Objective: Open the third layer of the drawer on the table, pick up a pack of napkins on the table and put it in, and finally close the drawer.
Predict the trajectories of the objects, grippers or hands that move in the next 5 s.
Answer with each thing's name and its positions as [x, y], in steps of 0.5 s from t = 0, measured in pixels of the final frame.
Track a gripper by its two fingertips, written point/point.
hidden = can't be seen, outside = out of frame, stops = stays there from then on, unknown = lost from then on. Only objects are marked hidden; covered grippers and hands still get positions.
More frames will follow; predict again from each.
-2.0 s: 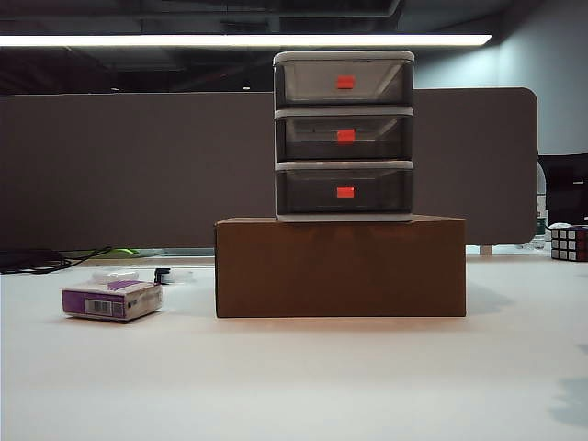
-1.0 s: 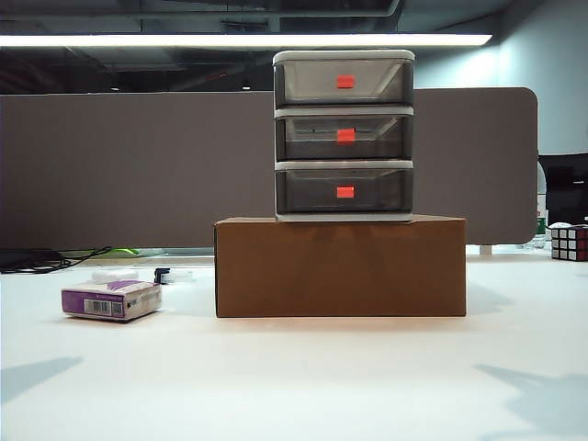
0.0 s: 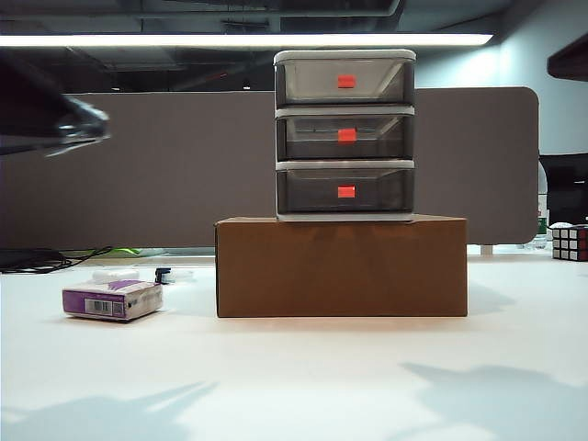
robot's left gripper: [87, 131]/[94, 126] [276, 172]/[287, 169] [353, 178]/[365, 175] [338, 231]/[349, 230] [347, 214]/[358, 213] [330, 220]/[366, 214] [325, 211]/[354, 205] [335, 202]/[368, 195] [328, 199]/[361, 194] [324, 187]/[357, 183] [327, 187]/[351, 184]
robot's right gripper: [562, 63]/[562, 63] [513, 45]/[513, 45] [503, 26]/[503, 26] [470, 52]/[470, 52] [458, 60]/[458, 60] [454, 55]/[454, 55] stops

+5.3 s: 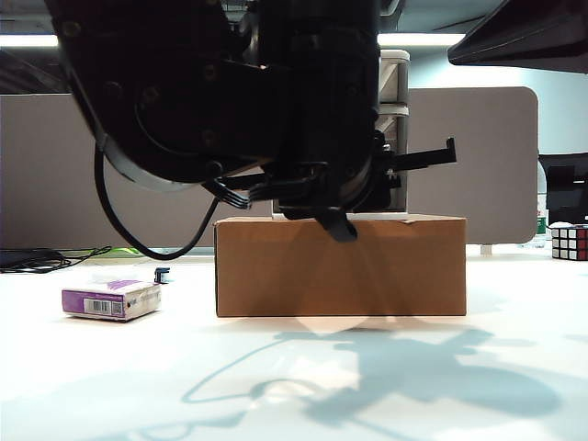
robot's left gripper: [332, 186]/[346, 185] [337, 184]/[342, 184] [335, 193]/[340, 193] [323, 196]/[363, 192] [330, 193]/[358, 191] [325, 192]/[349, 190] [337, 190]/[342, 190] [338, 190]/[343, 189] [342, 188]/[347, 188] [350, 188]/[355, 188] [366, 189]/[372, 189]
robot's right gripper: [453, 56]/[453, 56] [423, 70]/[423, 70] [412, 47]/[412, 47] [410, 54]/[410, 54] [410, 54]/[410, 54] [410, 54]/[410, 54] [406, 59]/[406, 59] [370, 98]/[370, 98] [366, 88]/[366, 88] stops

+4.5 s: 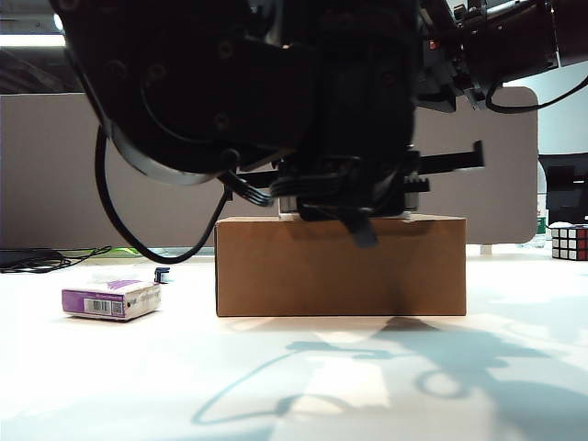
purple and white napkin pack: [111, 300] [111, 300] [111, 300] [111, 300] [111, 300] [111, 300] [111, 300] [111, 300] [128, 300] [135, 296] [151, 293]
robot's left gripper: [350, 188]/[355, 188] [366, 189]/[372, 189] [350, 192]/[357, 191] [349, 186]/[413, 179] [177, 103]/[206, 100] outside outside/[46, 161] [17, 245]/[74, 238] [94, 294]/[143, 296] [102, 289]/[156, 302] [130, 290]/[185, 297]
robot's right gripper: [366, 91]/[366, 91] [366, 92]/[366, 92] [366, 92]/[366, 92] [366, 92]/[366, 92] [364, 93]/[364, 93] [363, 96]/[363, 96] [356, 97]/[356, 97] [355, 97]/[355, 97] [354, 101]/[354, 101] [354, 102]/[354, 102] [355, 108]/[355, 108]

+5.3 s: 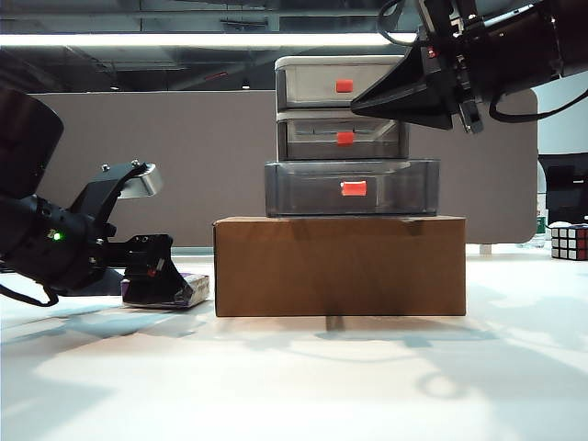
purple and white napkin pack: [165, 291] [167, 288] [177, 286] [187, 284] [187, 284] [187, 284] [187, 284] [184, 283] [170, 261] [164, 163] [235, 97]
robot's left gripper: [138, 291]/[192, 297] [142, 283]/[195, 289] [149, 290]/[191, 293] [151, 287]/[198, 296] [138, 253]/[172, 265] [167, 258]/[187, 264] [182, 284]/[199, 292] [192, 287]/[206, 298] [172, 279]/[183, 284] [154, 177]/[165, 178] [236, 112]/[239, 105]
robot's right gripper: [355, 109]/[355, 109] [355, 112]/[355, 112] [355, 112]/[355, 112] [355, 112]/[355, 112] [356, 123]/[356, 123] [356, 123]/[356, 123] [357, 124]/[357, 124] [357, 124]/[357, 124] [355, 123]/[355, 123] [360, 82]/[360, 82] [374, 2]/[374, 2]

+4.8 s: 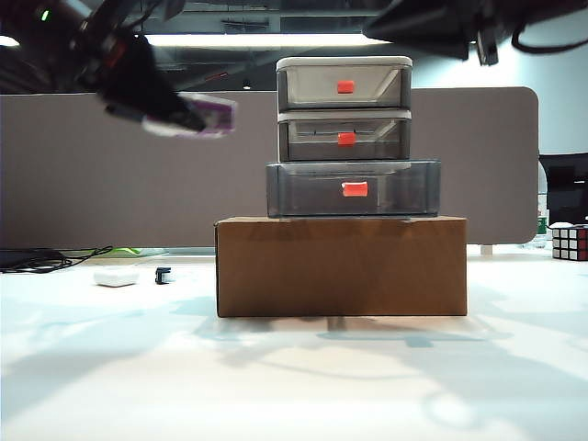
purple and white napkin pack: [189, 116] [288, 74] [347, 93] [360, 172] [361, 175] [361, 176] [357, 192] [354, 182] stops
translucent third drawer with red tab: [352, 188] [352, 188] [352, 188] [353, 189] [353, 189] [353, 190] [350, 206] [350, 193] stops
robot's left gripper: [194, 132]/[201, 129] [295, 87]/[299, 79] [347, 107]/[360, 104] [355, 123]/[375, 121] [353, 111]/[373, 108] [336, 133]/[359, 135] [331, 155]/[352, 168] [336, 130]/[360, 147] [323, 90]/[347, 104] [307, 54]/[332, 41] [337, 112]/[346, 95]
robot's right gripper: [367, 34]/[367, 34] outside outside outside outside outside outside outside outside [374, 6]/[374, 6] [375, 21]/[375, 21]

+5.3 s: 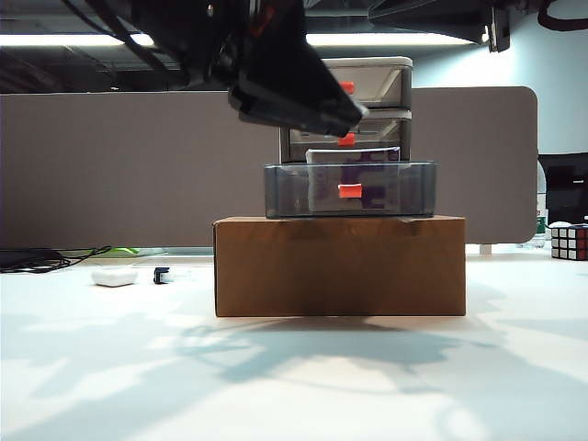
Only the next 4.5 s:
purple and white napkin pack: [354, 180] [353, 181] [351, 191] [351, 191] [354, 192] [354, 192] [350, 193] [348, 193] [344, 194] [339, 195]
translucent third drawer with red tab: [350, 190] [350, 190] [350, 190] [350, 190] [355, 190] [356, 189] [352, 190] [349, 190] [343, 191] [335, 192]
robot's left gripper: [345, 127]/[356, 115] [341, 153]/[353, 145] [331, 139]/[346, 134] [305, 157]/[311, 142] [311, 228]/[319, 220] [317, 216]/[319, 216] [325, 178]/[327, 178] [321, 190]/[323, 190] [317, 183]/[319, 184] [318, 182]/[320, 182]
robot's right gripper: [375, 18]/[375, 18] [386, 11]/[386, 11] [390, 3]/[390, 3] [340, 16]/[340, 16] [330, 61]/[330, 61] [332, 69]/[332, 69] stops

